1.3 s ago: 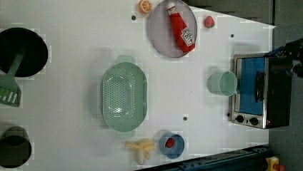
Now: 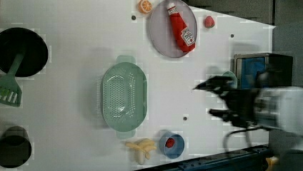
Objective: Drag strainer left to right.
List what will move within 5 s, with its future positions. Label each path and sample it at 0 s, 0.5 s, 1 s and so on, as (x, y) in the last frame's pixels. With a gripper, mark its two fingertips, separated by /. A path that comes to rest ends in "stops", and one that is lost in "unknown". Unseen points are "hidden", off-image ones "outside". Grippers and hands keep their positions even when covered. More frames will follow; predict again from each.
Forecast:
green oval strainer: (124, 97) (124, 97) (124, 97) (124, 97) (129, 94) (127, 96) (138, 96) (159, 93) (174, 92) (184, 92) (188, 90)
black two-finger gripper: (192, 89)/(209, 111) (148, 92)/(160, 117) (126, 90)/(133, 115) (126, 86)/(130, 108) (130, 83)/(133, 105) (128, 86)/(131, 108) (139, 85)/(142, 107) (161, 82)/(163, 103) (177, 80)/(178, 100) (185, 80)/(187, 99) (191, 75)/(194, 94)

